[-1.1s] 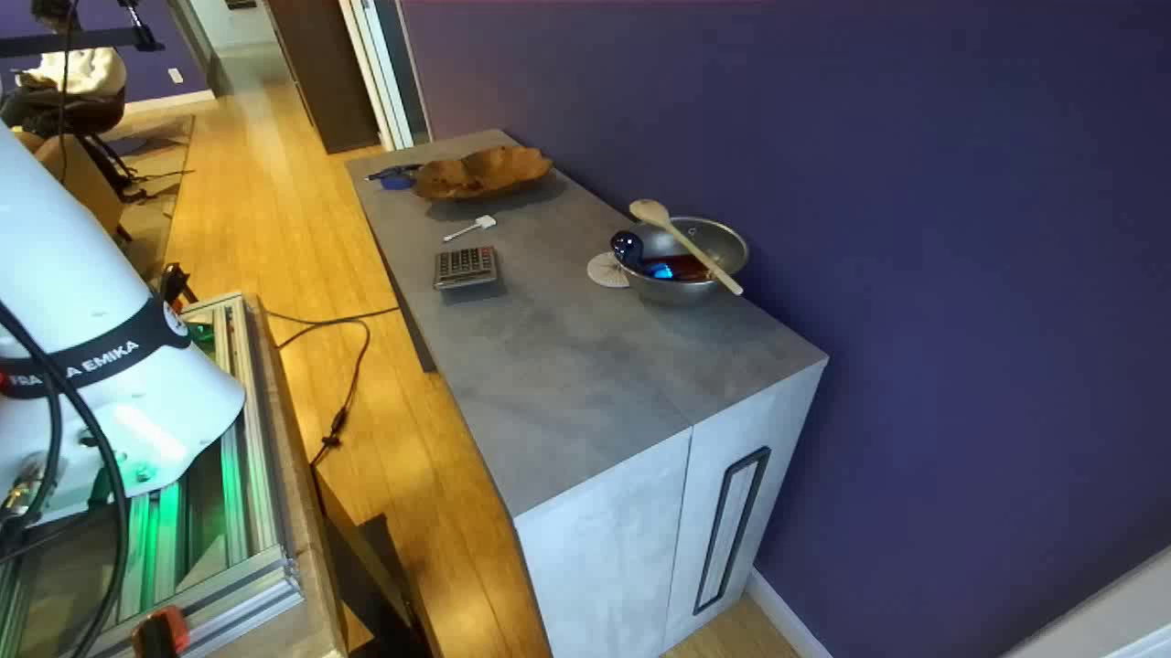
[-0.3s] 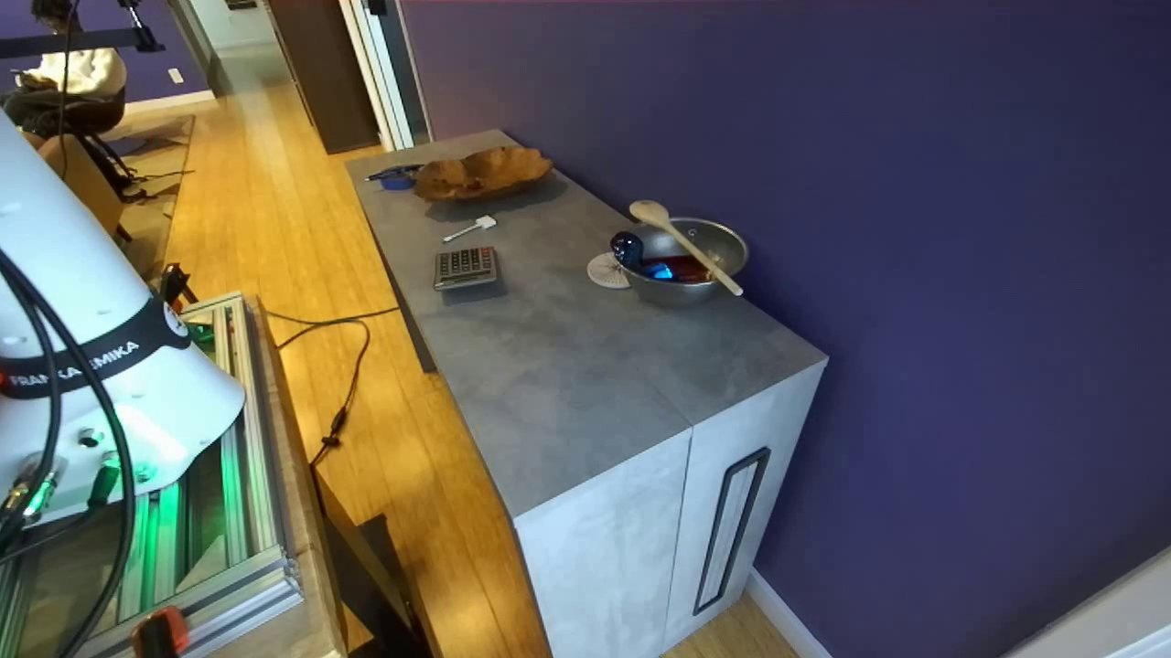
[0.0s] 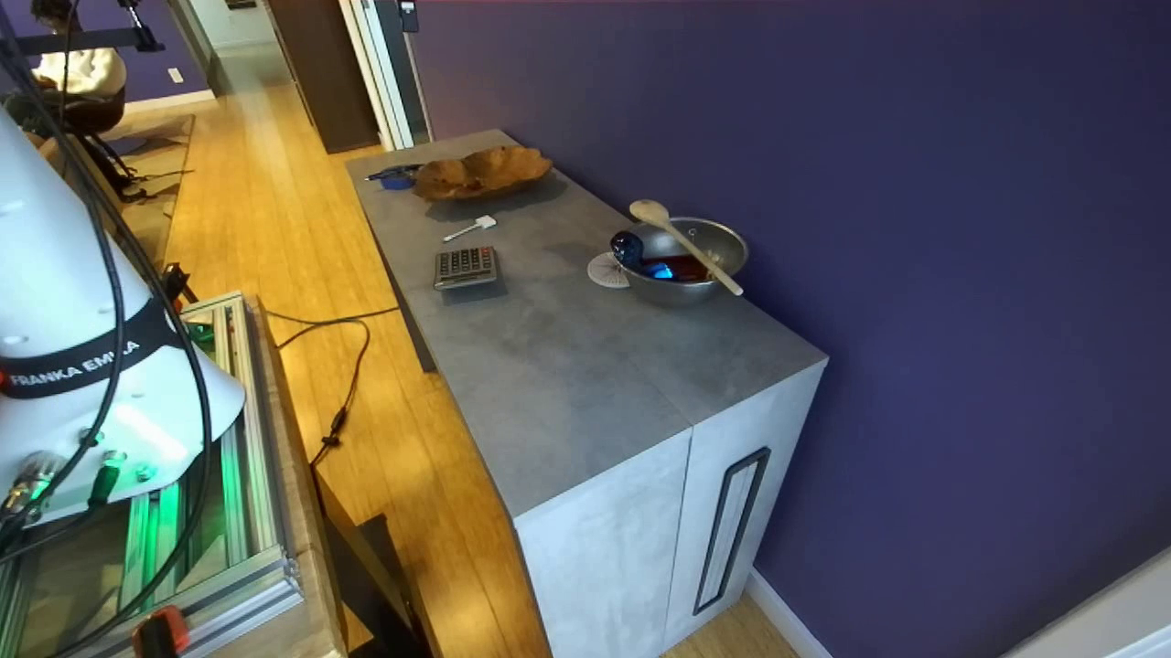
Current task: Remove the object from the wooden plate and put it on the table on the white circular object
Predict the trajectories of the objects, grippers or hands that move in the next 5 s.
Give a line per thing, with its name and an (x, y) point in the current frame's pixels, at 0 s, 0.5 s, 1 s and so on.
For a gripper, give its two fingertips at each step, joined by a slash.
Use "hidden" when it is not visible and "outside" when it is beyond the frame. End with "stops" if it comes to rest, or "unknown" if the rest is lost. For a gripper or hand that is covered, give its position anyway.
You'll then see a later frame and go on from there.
gripper: (412, 30)/(409, 18) (422, 40)/(414, 32) (420, 69)/(428, 56) (447, 136)/(466, 122) (458, 144)/(476, 129) (472, 168)/(488, 146) (476, 178)/(486, 165) (474, 183)/(481, 174) (477, 179)/(478, 179) (481, 169)/(481, 168) (466, 183)/(467, 182)

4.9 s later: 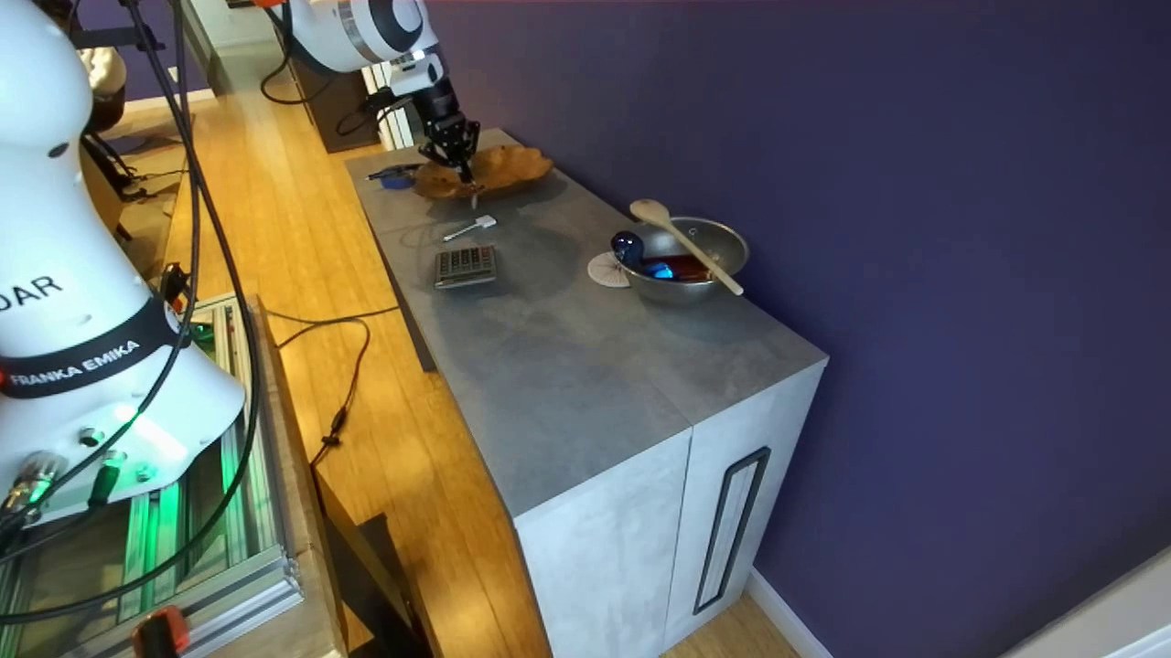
small red and silver keychain: (472, 196) (474, 214) (474, 236) (524, 243) (545, 238) (549, 237) (562, 238) (584, 217) (593, 230) (608, 253) (609, 274)
gripper: (469, 181)/(470, 181) (466, 197)/(468, 196) (468, 221)/(469, 220) (514, 230)/(516, 229) (544, 215)/(545, 214) (544, 216)/(545, 215) (555, 217)/(556, 216) (583, 195)/(584, 194) (587, 211)/(588, 210) (601, 229)/(603, 228) (602, 236)/(621, 223)

